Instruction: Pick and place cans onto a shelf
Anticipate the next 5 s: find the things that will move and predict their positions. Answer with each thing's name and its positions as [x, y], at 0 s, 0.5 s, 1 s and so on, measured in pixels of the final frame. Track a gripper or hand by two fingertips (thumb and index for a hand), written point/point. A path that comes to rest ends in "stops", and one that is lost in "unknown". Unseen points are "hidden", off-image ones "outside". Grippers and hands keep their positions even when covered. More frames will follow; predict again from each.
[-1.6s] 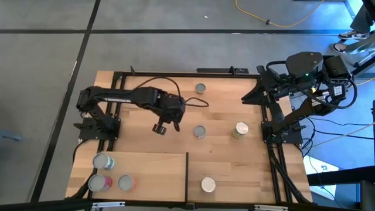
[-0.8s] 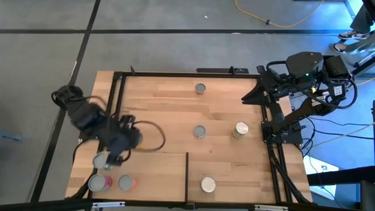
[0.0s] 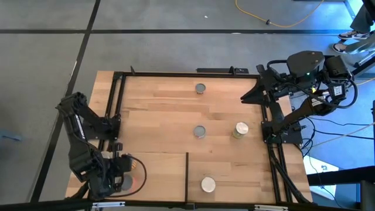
robot's left gripper: [128, 167]/[128, 167] [129, 167]/[129, 169] [129, 170]/[129, 172] [133, 155]/[133, 156] [142, 101]/[143, 103] [139, 83]/[140, 84] [137, 74]/[138, 75] [135, 71]/[136, 72] [136, 74]/[137, 75] stops
robot's right gripper: [241, 103]/[240, 100] [241, 103]/[240, 100] [241, 102]/[240, 99] [241, 103]/[240, 100] [241, 94]/[242, 92] [216, 93]/[216, 90] [202, 83]/[202, 81] [200, 92]/[200, 90] stops

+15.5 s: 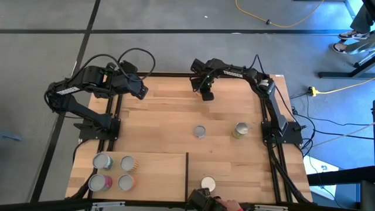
human hand: [222, 207]/[217, 199] [222, 207]/[217, 200] [223, 207]/[217, 199] [222, 206]/[217, 198] [223, 206]/[218, 197] [225, 206]/[220, 197] [231, 206]/[225, 197] [241, 203]/[236, 193] [240, 202]/[235, 192] [239, 202]/[234, 193] [235, 204]/[230, 195]
robot's right gripper: [201, 94]/[201, 93] [202, 93]/[202, 92] [202, 93]/[202, 93] [202, 94]/[202, 92] [202, 94]/[202, 91] [202, 91]/[202, 89] [206, 91]/[206, 91] [207, 81]/[207, 81] [207, 87]/[207, 87] [205, 87]/[205, 87] [203, 80]/[203, 80]

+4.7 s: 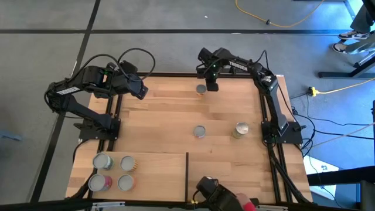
human hand: [239, 203]/[234, 195] [233, 204]/[227, 196] [227, 205]/[220, 197] [224, 205]/[217, 197] [223, 204]/[216, 197] [222, 204]/[216, 196] [222, 204]/[216, 197] [221, 209]/[216, 203] outside outside outside
robot's right gripper: [206, 86]/[206, 86] [203, 84]/[203, 84] [203, 92]/[203, 92] [202, 94]/[202, 93] [203, 94]/[203, 92] [202, 93]/[202, 91] [202, 92]/[202, 92] [203, 94]/[203, 94] [195, 99]/[195, 99] [197, 104]/[197, 103] [204, 112]/[204, 110]

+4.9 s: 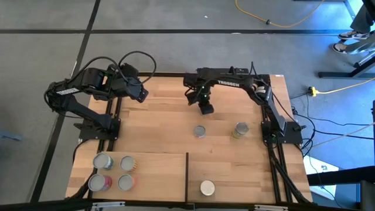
orange patterned can: hidden [203, 114] [203, 117] [202, 119] [202, 119] [202, 116] [198, 108] [184, 113] [165, 138] [155, 154] [168, 164]
robot's left gripper: [138, 78]/[139, 79] [138, 78]/[139, 79] [138, 78]/[139, 79] [138, 78]/[139, 79] [138, 78]/[139, 79] [138, 79]/[139, 80] [139, 83]/[140, 84] [138, 85]/[138, 86] [133, 90]/[133, 91] [132, 92]/[132, 93] [132, 93]/[132, 95]
robot's right gripper: [202, 110]/[201, 107] [210, 117]/[209, 115] [208, 113]/[207, 111] [204, 115]/[204, 112] [204, 115]/[204, 113] [202, 114]/[202, 114] [198, 101]/[198, 101] [188, 105]/[188, 105] [167, 132]/[167, 132] [158, 148]/[158, 148] [169, 157]/[169, 157]

